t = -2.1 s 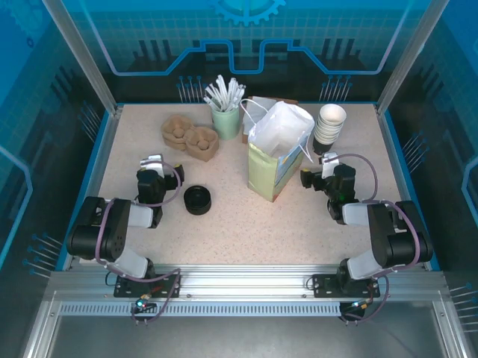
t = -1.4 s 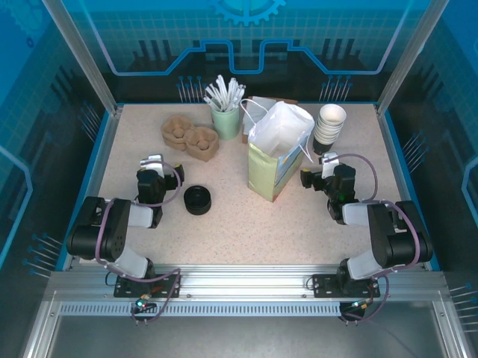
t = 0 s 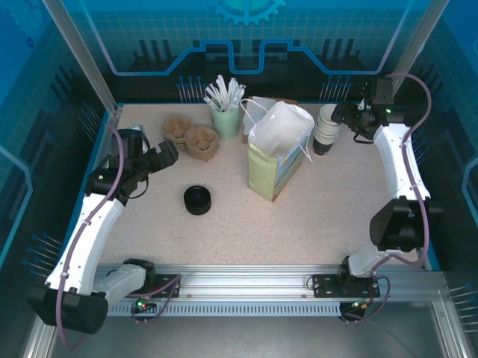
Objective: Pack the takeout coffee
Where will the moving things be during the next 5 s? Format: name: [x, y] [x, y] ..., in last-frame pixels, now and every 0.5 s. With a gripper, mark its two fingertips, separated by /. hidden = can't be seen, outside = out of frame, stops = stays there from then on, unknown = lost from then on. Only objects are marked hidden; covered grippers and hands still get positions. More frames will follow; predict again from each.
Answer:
green paper cup: [329, 122] [329, 122] [329, 122] [329, 122] [330, 116] [338, 93] [347, 110] [324, 174] [290, 207] [266, 215] [256, 217]
robot's left gripper: [143, 161]/[170, 150] [146, 161]/[173, 151] [147, 161]/[174, 151] [147, 162]/[174, 152] [147, 163]/[174, 153] [145, 162]/[172, 152] [150, 170]/[177, 161] [165, 184]/[191, 175] [171, 193]/[195, 184] [175, 199]/[196, 191] [176, 201]/[195, 194]
robot's right gripper: [338, 117]/[359, 127] [339, 113]/[351, 119] [340, 113]/[348, 116] [343, 116]/[345, 117] [345, 111]/[345, 111] [354, 91]/[355, 91] [367, 110]/[367, 110] [340, 173]/[341, 173] [303, 205]/[303, 205] [277, 208]/[277, 208] [268, 209]/[269, 209]

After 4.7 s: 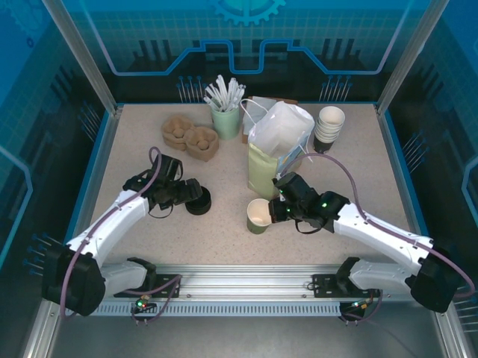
black plastic lid: [197, 198] [197, 198] [197, 198] [197, 198] [197, 198] [198, 199] [196, 197] [209, 195] [226, 193] [240, 192] [246, 193]
robot's left gripper: [175, 200]/[196, 192] [176, 201]/[194, 195] [179, 201]/[192, 197] [182, 201]/[192, 199] [182, 201]/[190, 199] [184, 202]/[188, 201] [182, 202]/[185, 202] [195, 193]/[198, 193] [215, 191]/[218, 191] [227, 192]/[230, 192] [232, 193]/[235, 193]
robot's right gripper: [272, 207]/[273, 207] [267, 209]/[267, 209] [261, 209]/[267, 208] [261, 206]/[273, 204] [270, 197]/[282, 196] [270, 195]/[281, 194] [264, 195]/[273, 194] [253, 186]/[263, 185] [246, 188]/[259, 185] [249, 191]/[263, 188] [253, 190]/[262, 189]

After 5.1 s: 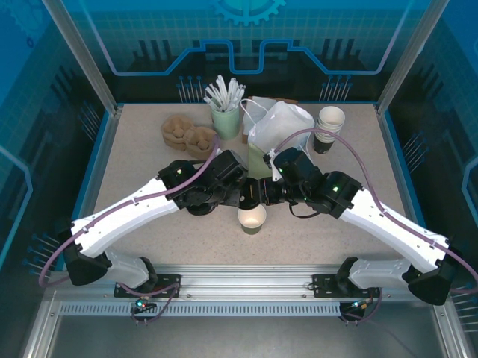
black plastic lid: [247, 193] [256, 192] [274, 204] [292, 216] [296, 221] [296, 223] [297, 222] [297, 220] [295, 211] [281, 204] [265, 208]
robot's left gripper: [232, 193]/[235, 193] [235, 187]/[248, 189] [250, 179]/[263, 190] [269, 198]/[276, 219] [280, 206]/[281, 230] [283, 213]/[283, 230] [285, 217]/[284, 226] [284, 219]/[284, 222] [284, 211]/[284, 214] [269, 205]/[270, 208] [253, 210]/[255, 212]
robot's right gripper: [254, 190]/[261, 189] [266, 189]/[266, 189] [292, 198]/[292, 198] [304, 218]/[304, 219] [304, 223]/[304, 223] [303, 226]/[304, 226] [304, 225]/[305, 225] [303, 221]/[307, 223] [314, 202]/[325, 208] [313, 200]/[322, 203] [304, 202]/[310, 205]

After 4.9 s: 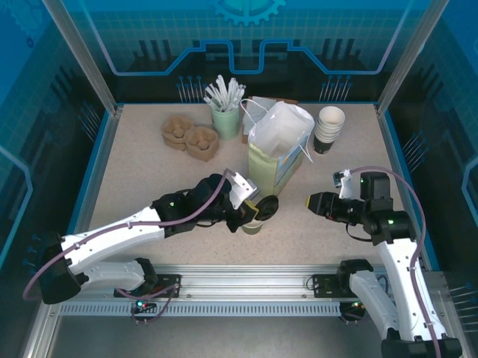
black plastic lid: [266, 208] [259, 207] [253, 209] [252, 210] [251, 211] [252, 212] stops
robot's left gripper: [255, 210]/[256, 211] [248, 208]/[250, 209] [243, 209]/[245, 209] [242, 211]/[244, 211] [241, 210]/[243, 210] [239, 213]/[242, 212] [238, 214]/[242, 213] [235, 218]/[242, 215] [231, 215]/[242, 212] [236, 215]/[247, 213] [236, 215]/[247, 213]
robot's right gripper: [306, 201]/[313, 204] [292, 203]/[298, 207] [281, 200]/[287, 203] [277, 202]/[283, 205] [270, 206]/[277, 210] [267, 206]/[275, 210] [266, 207]/[274, 211] [265, 209]/[273, 213] [265, 210]/[273, 214] stops

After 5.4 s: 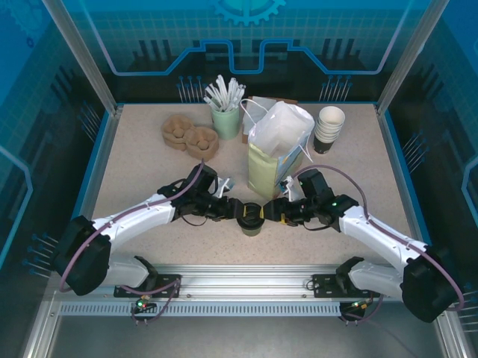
robot's left gripper: [236, 217]/[245, 215] [237, 216]/[246, 215] [239, 216]/[247, 214] [240, 216]/[248, 214] [241, 216]/[249, 215] [242, 216]/[249, 215] [242, 216]/[249, 214] [242, 213]/[252, 211] [244, 212]/[253, 210] [244, 212]/[252, 210] [237, 205]/[249, 204]

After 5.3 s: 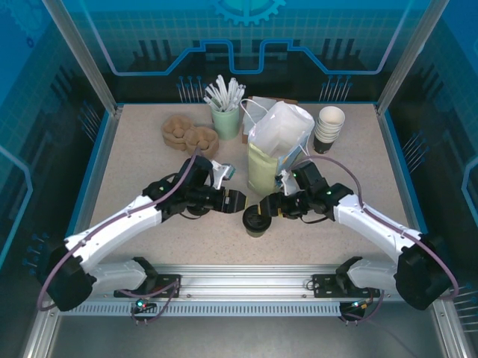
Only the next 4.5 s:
green paper cup: [256, 222] [256, 222] [256, 222] [256, 222] [256, 222] [256, 220] [246, 214] [235, 207] [229, 204] [228, 204]
black plastic lid: [257, 218] [256, 218] [256, 218] [256, 218] [256, 218] [256, 217] [247, 210] [235, 203] [228, 199] [227, 199]
robot's left gripper: [234, 201]/[247, 204] [238, 207]/[254, 217] [241, 207]/[264, 221] [243, 210]/[268, 222] [245, 212]/[267, 221] [245, 212]/[265, 220] [236, 203]/[257, 209] [219, 196]/[241, 200] [210, 195]/[237, 199] [201, 174]/[230, 174]
robot's right gripper: [259, 211]/[271, 213] [268, 201]/[280, 203] [292, 193]/[304, 197] [294, 198]/[306, 202] [296, 201]/[307, 206] [297, 201]/[308, 206] [298, 200]/[309, 206] [299, 200]/[310, 206] [299, 199]/[309, 205] [302, 183]/[313, 189]

